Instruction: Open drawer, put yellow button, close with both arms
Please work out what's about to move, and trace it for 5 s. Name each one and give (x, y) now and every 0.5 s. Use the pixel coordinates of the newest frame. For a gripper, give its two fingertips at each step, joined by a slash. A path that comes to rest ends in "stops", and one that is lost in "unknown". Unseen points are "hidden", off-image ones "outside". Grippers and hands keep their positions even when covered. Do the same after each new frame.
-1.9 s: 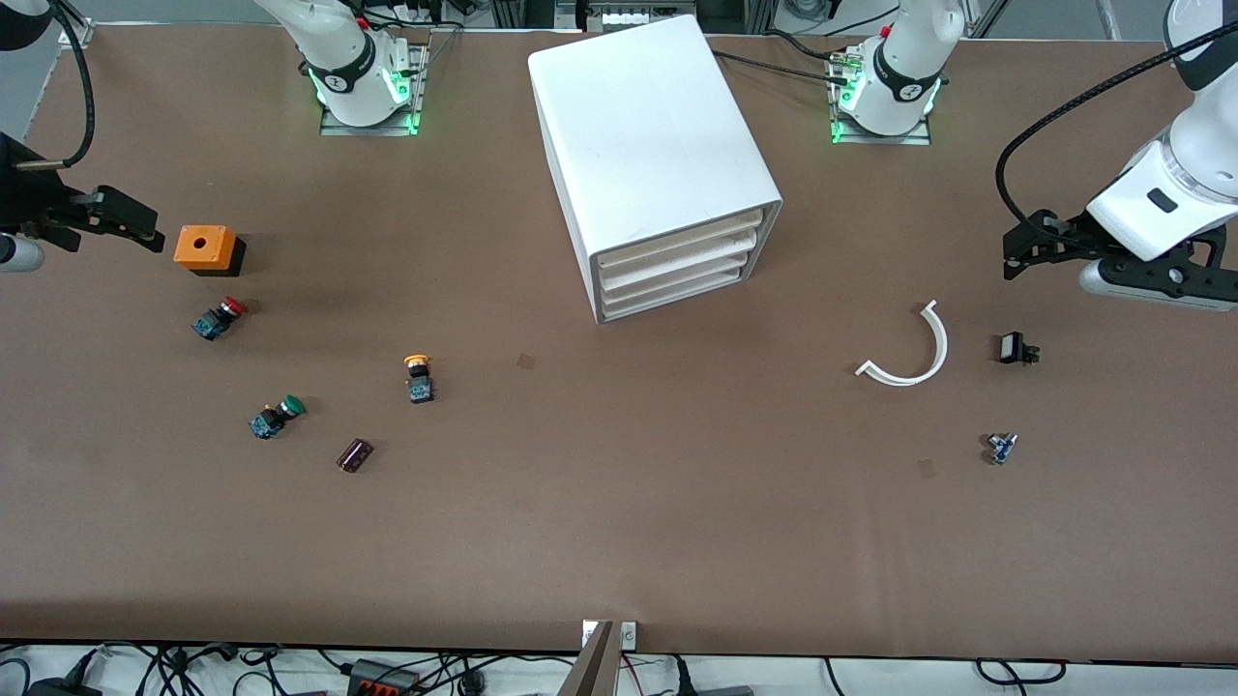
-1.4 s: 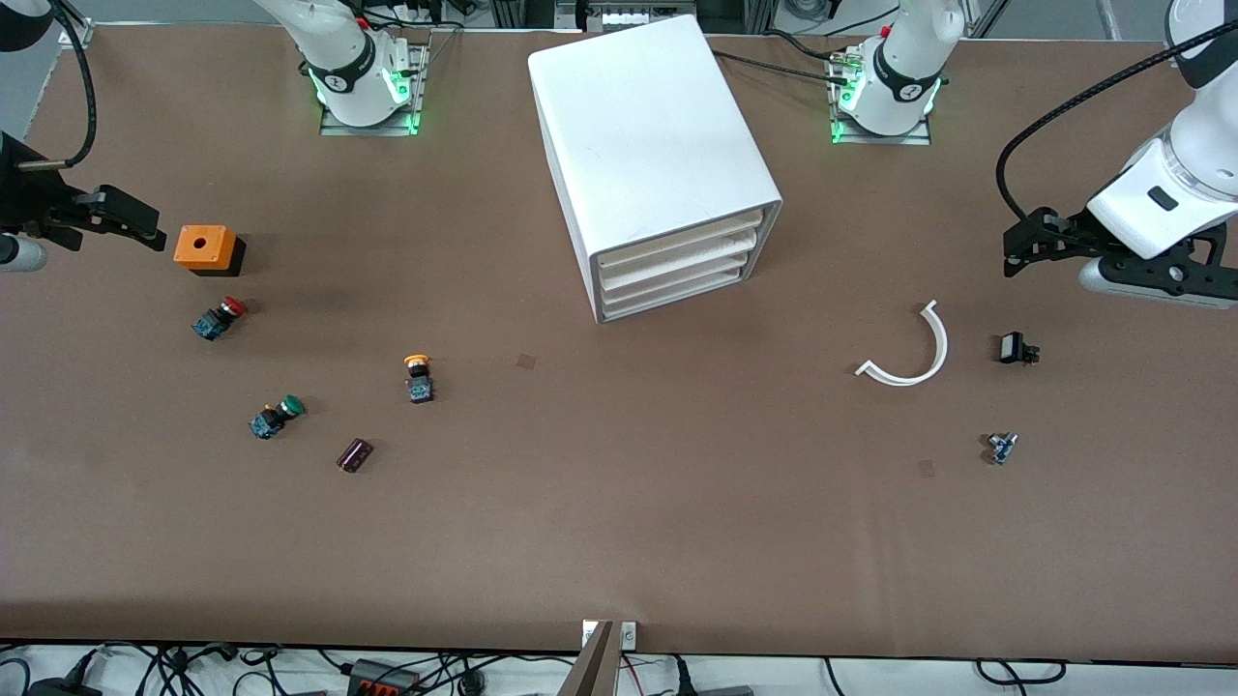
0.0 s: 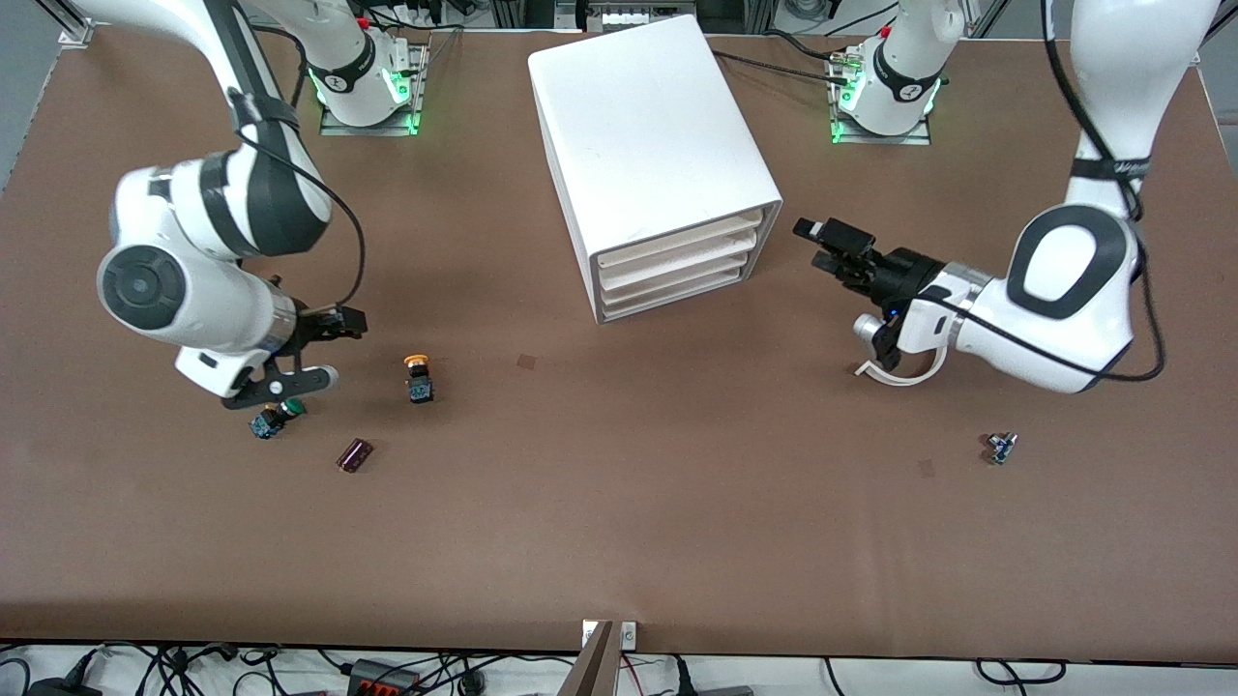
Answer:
yellow push button: (418, 377) (418, 377) (418, 377) (418, 377) (422, 378) (421, 389) (437, 388) (514, 347) (604, 321) (673, 294) (691, 287)
white cabinet drawer: (679, 218) (679, 218) (679, 218) (679, 218) (679, 219) (682, 229) (686, 239) (690, 251) (697, 267) stops
robot's left gripper: (795, 226)/(811, 256) (747, 235)/(754, 266) (727, 225)/(731, 252) (717, 219)/(719, 239) (709, 223)/(710, 237) (714, 236)/(714, 243) (727, 257)/(727, 264) (731, 268)/(731, 275) (742, 298)/(742, 305) (759, 309)/(761, 331) (815, 304)/(829, 336)
robot's right gripper: (293, 347)/(353, 333) (347, 374)/(401, 359) (383, 388)/(432, 373) (396, 389)/(443, 374) (411, 386)/(432, 379) (405, 414)/(428, 406) (413, 418)/(438, 408) (487, 378)/(513, 365) (588, 329)/(614, 316) (666, 300)/(691, 287) (680, 293)/(704, 282)

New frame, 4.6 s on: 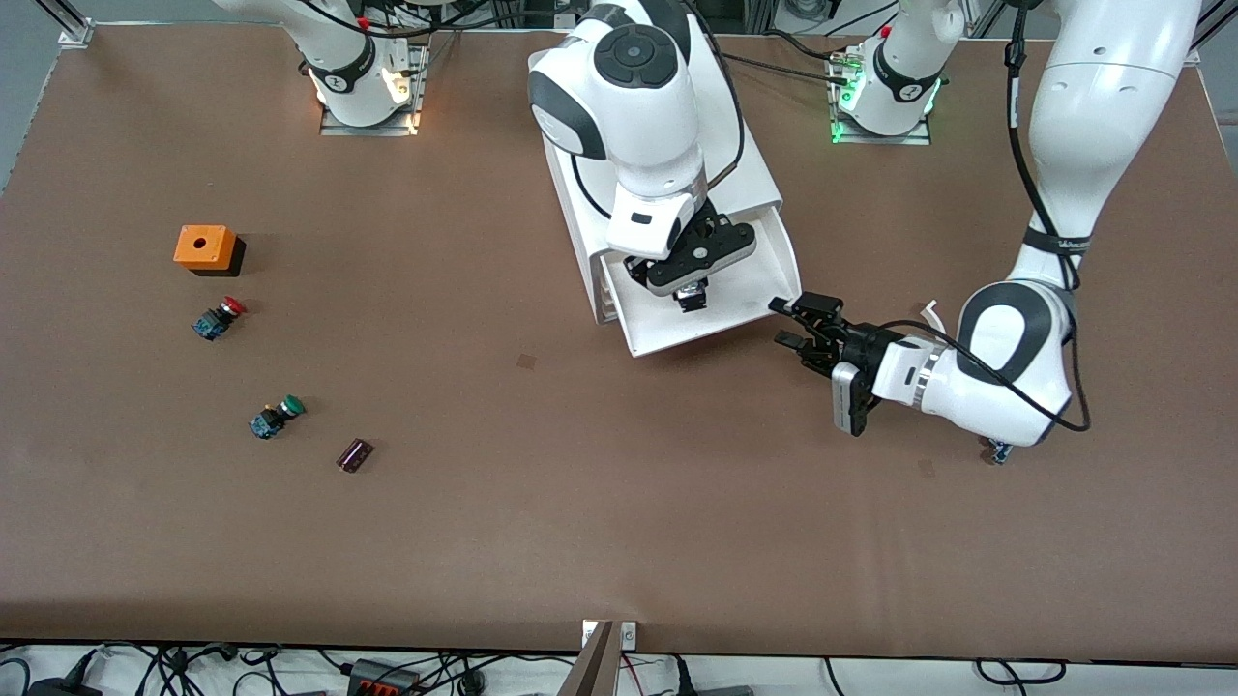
yellow push button: (691, 288) (691, 287) (691, 286) (691, 286) (691, 286) (691, 286) (691, 286) (683, 273) (671, 243) hidden hidden
white cabinet drawer: (700, 275) (700, 275) (700, 275) (700, 275) (700, 275) (700, 275) (700, 275) (695, 263) (686, 239) (679, 218) (679, 218)
robot's left gripper: (770, 304)/(775, 333) (835, 314)/(856, 341) (897, 350)/(942, 374) (932, 385)/(989, 409) (932, 389)/(988, 409) (864, 405)/(924, 407) (746, 384)/(802, 375) (700, 339)/(756, 328) (677, 289)/(733, 282) (667, 268)/(723, 264) (667, 262)/(722, 258)
robot's right gripper: (675, 296)/(700, 284) (679, 295)/(703, 284) (676, 299)/(699, 288) (667, 298)/(709, 278) (617, 312)/(683, 294) (417, 391)/(486, 392) (201, 422)/(271, 427) (92, 371)/(167, 380) (33, 312)/(114, 319) (47, 279)/(127, 283) (67, 242)/(145, 245)

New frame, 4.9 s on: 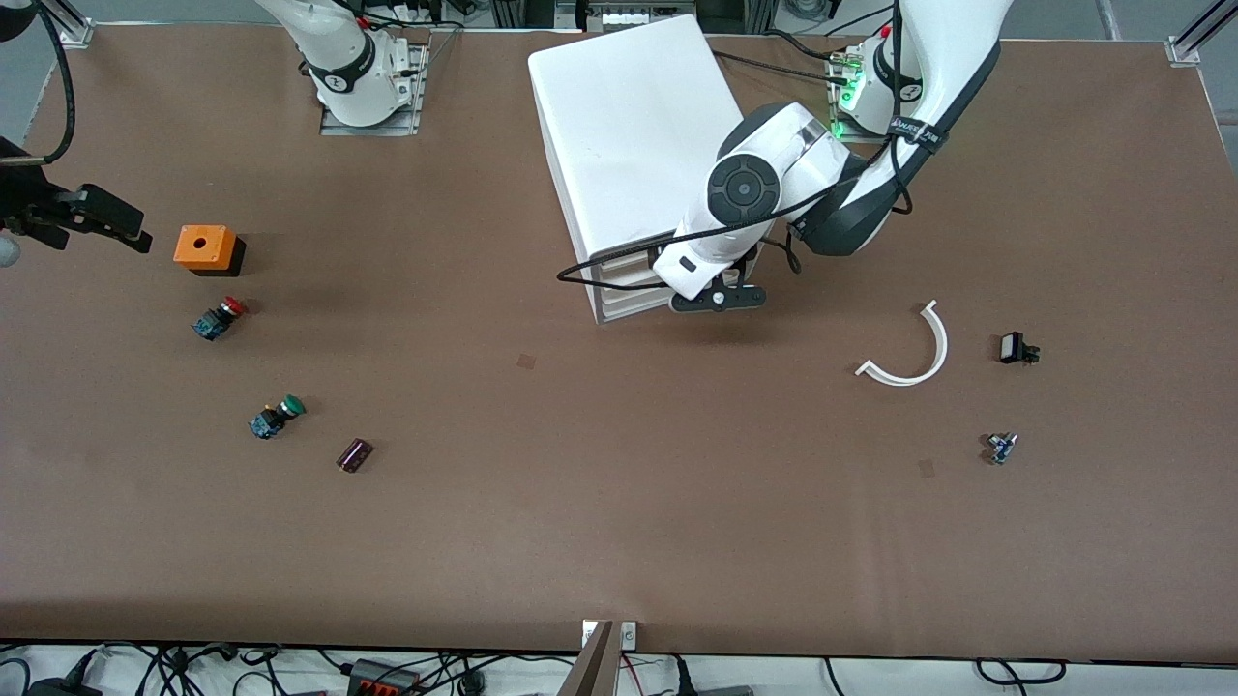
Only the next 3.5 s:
robot's left gripper: (667, 263)/(722, 259) (678, 271)/(734, 265) (832, 336)/(897, 335) (980, 324)/(1052, 341) (1013, 305)/(1090, 322) (1019, 290)/(1095, 301) (1016, 260)/(1093, 271) (1000, 256)/(1077, 269)

